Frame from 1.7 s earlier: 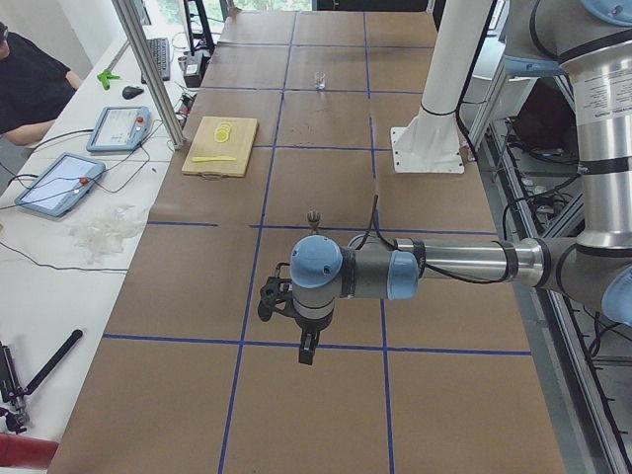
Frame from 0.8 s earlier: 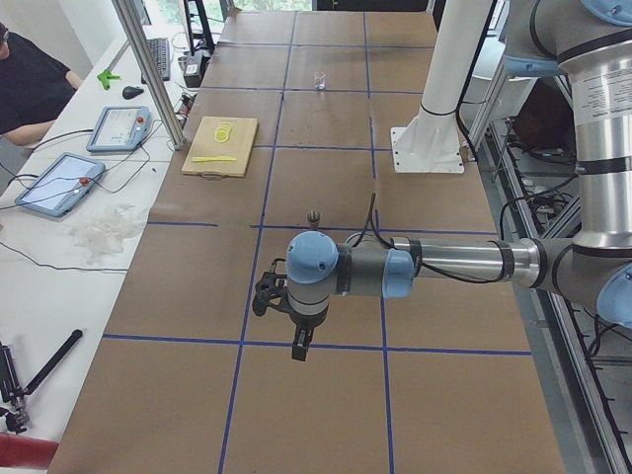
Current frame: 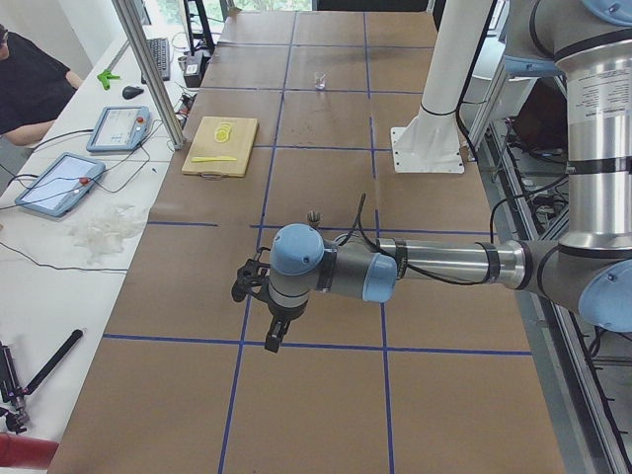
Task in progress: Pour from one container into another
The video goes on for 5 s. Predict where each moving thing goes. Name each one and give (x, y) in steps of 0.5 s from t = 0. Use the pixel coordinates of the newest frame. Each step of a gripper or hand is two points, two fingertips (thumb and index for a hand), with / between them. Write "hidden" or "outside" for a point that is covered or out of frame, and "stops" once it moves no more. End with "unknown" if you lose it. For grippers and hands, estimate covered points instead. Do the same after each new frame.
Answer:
robot's left gripper: (275, 345)/(290, 310) (250, 336)/(271, 305) (235, 319)/(260, 292) (239, 289)/(265, 266) (267, 258)/(287, 234) (288, 236)/(306, 212) (292, 226)/(305, 202) (302, 226)/(312, 202) (307, 229)/(316, 206) (307, 233)/(316, 211) (307, 237)/(316, 215)

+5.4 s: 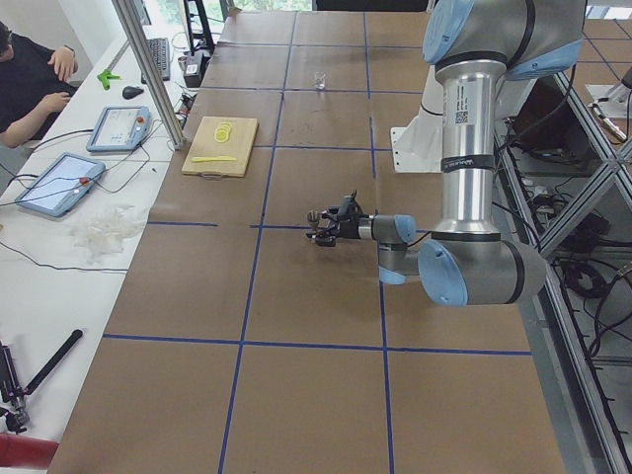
steel jigger cup: (314, 225) (314, 225) (314, 225) (314, 225) (315, 221) (324, 212) (323, 188) (320, 160) (312, 125) (309, 108) (308, 104)
human hand on the left: (66, 94)/(72, 100) (55, 77)/(62, 80) (44, 60)/(52, 59) (36, 49)/(44, 46) (40, 62)/(48, 60) (58, 77)/(69, 83) (62, 89)/(69, 93) (65, 98)/(69, 99) outside outside outside
human hand on the right: (49, 63)/(56, 74) outside outside outside outside (59, 80)/(60, 90) outside outside outside outside outside
robot's left gripper: (307, 235)/(315, 217) (308, 235)/(315, 220) (308, 237)/(315, 223) (310, 231)/(312, 227) (311, 229)/(313, 224) (319, 218)/(322, 215) (320, 205)/(324, 203) (313, 167)/(319, 167) (308, 131)/(313, 131) (303, 119)/(308, 119) (302, 118)/(307, 118)
robot's right gripper: (317, 7)/(313, 0) (317, 7)/(313, 0) (317, 7)/(313, 0) (317, 7)/(313, 0) (317, 7)/(313, 0) (317, 7)/(313, 0) (317, 7)/(314, 0) (316, 7)/(314, 0) (316, 7)/(314, 0) (312, 6)/outside (307, 21)/(310, 15)

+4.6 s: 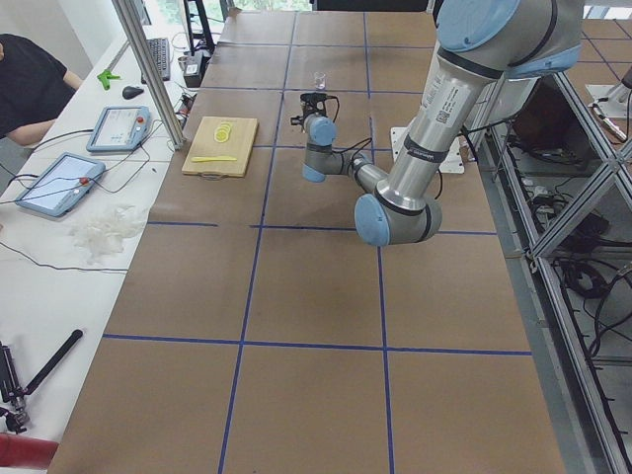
robot's right gripper: (311, 7)/(311, 0) (308, 27)/(311, 20) (311, 54)/(317, 46) (314, 67)/(319, 58) (315, 75)/(319, 65) (317, 80)/(320, 69) (318, 83)/(321, 72) (318, 85)/(322, 74) (318, 87)/(322, 75) (317, 90)/(320, 79) (315, 88)/(317, 81)

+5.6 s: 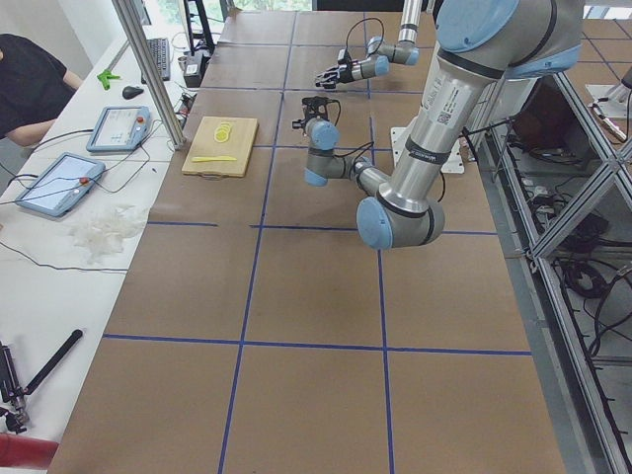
small clear glass: (320, 81) (317, 76) (314, 72) (307, 75) (302, 77) (297, 80) (293, 82) (298, 85) (302, 87) stops
robot's right gripper: (315, 86)/(317, 80) (312, 83)/(313, 77) (310, 79)/(310, 73) (303, 82)/(302, 74) (295, 85)/(294, 76) (288, 88)/(287, 78) (287, 90)/(286, 79) (295, 95)/(293, 84) (299, 96)/(297, 85) stops

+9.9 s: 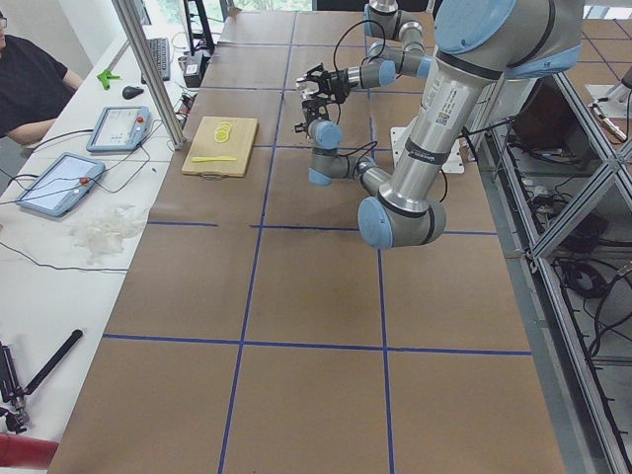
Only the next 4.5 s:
steel jigger cup: (309, 110) (309, 110) (309, 110) (309, 110) (309, 110) (309, 110) (308, 109) (305, 116) (302, 140) (300, 156)
small clear glass: (303, 88) (303, 88) (303, 88) (302, 87) (299, 82) (295, 77) (296, 73) stops
robot's left gripper: (306, 125)/(310, 125) (306, 125)/(311, 125) (306, 125)/(311, 125) (306, 125)/(311, 124) (306, 125)/(311, 124) (306, 125)/(311, 124) (305, 125)/(310, 125) (298, 126)/(303, 126) (289, 144)/(294, 143) (302, 177)/(307, 175)
robot's right gripper: (298, 95)/(295, 83) (298, 95)/(294, 83) (298, 94)/(294, 82) (298, 94)/(294, 82) (296, 92)/(292, 79) (291, 90)/(287, 76) (292, 82)/(289, 69) stops

